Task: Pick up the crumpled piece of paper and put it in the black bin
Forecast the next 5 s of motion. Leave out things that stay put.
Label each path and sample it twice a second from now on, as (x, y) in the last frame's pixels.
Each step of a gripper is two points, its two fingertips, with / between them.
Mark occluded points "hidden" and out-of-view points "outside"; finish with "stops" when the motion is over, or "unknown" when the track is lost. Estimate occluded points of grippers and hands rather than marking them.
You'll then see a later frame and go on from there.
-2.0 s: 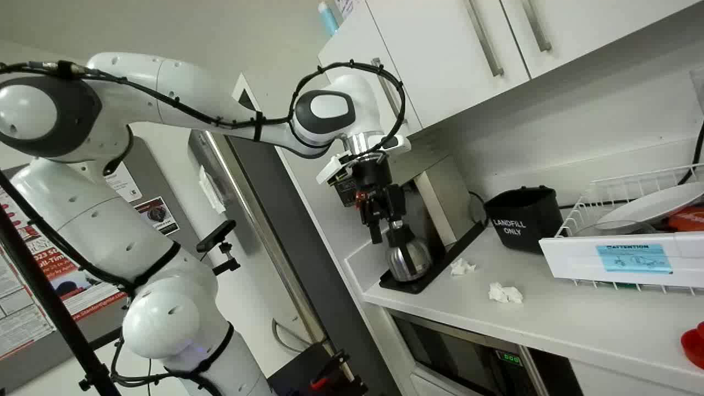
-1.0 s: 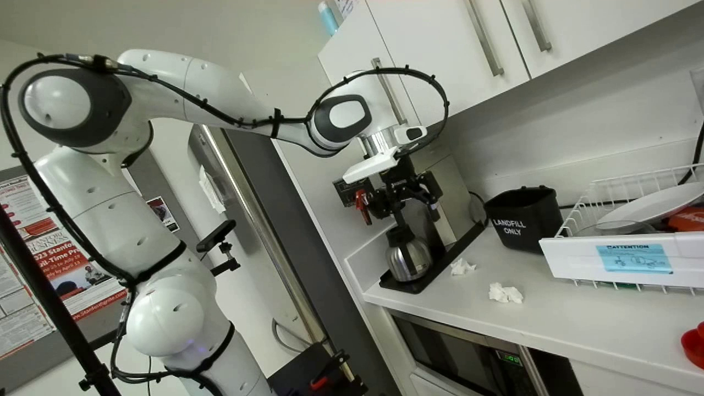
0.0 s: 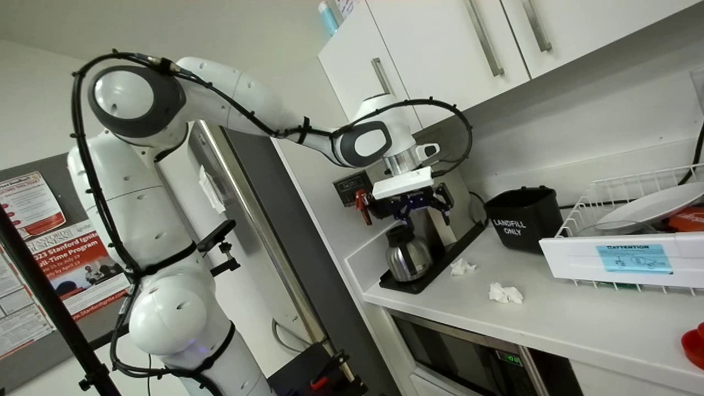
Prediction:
crumpled white paper: (463, 267) (463, 267) (463, 267) (463, 267) (463, 267) (463, 267) (463, 267) (462, 267) (463, 253) (465, 229) (468, 211)
gripper: (447, 223)/(415, 230) (459, 237)/(429, 245) (466, 240)/(437, 248) (473, 236)/(449, 250) (474, 242)/(452, 257) (471, 252)/(449, 264) (468, 259)/(447, 270) (464, 266)/(455, 271) (459, 257)/(457, 258) (465, 226)/(463, 228) (466, 211)/(464, 213)

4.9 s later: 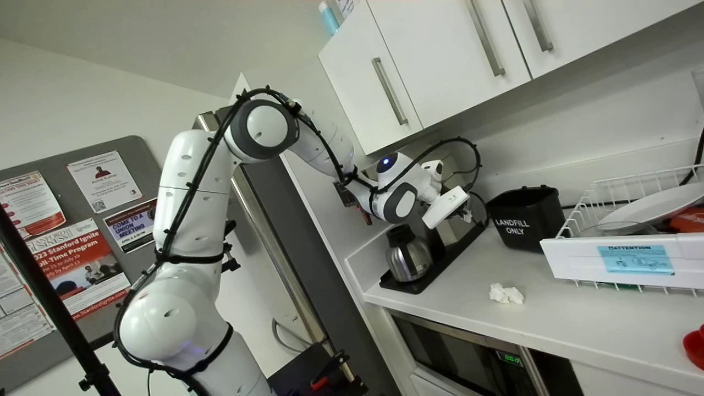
crumpled white paper: (466, 215) (475, 192) (479, 187) (505, 176) (524, 180) hidden hidden hidden hidden hidden hidden
gripper: (466, 213)/(464, 215) (476, 189)/(474, 191) (479, 185)/(477, 187) (503, 174)/(501, 175) (525, 179)/(523, 180) (527, 188)/(524, 188) (532, 190)/(524, 191) (538, 188)/(513, 191) (533, 183)/(506, 187) (521, 170)/(494, 175) (507, 168)/(481, 174)

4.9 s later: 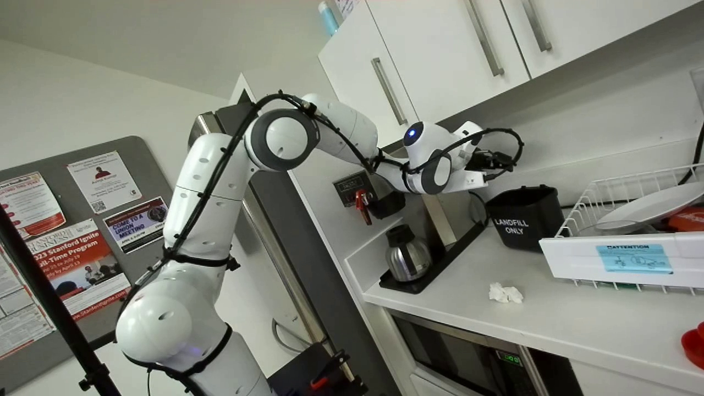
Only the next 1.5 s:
gripper: (510, 168)/(484, 174) (501, 170)/(475, 177) (490, 169)/(463, 175) (491, 176)/(462, 180)

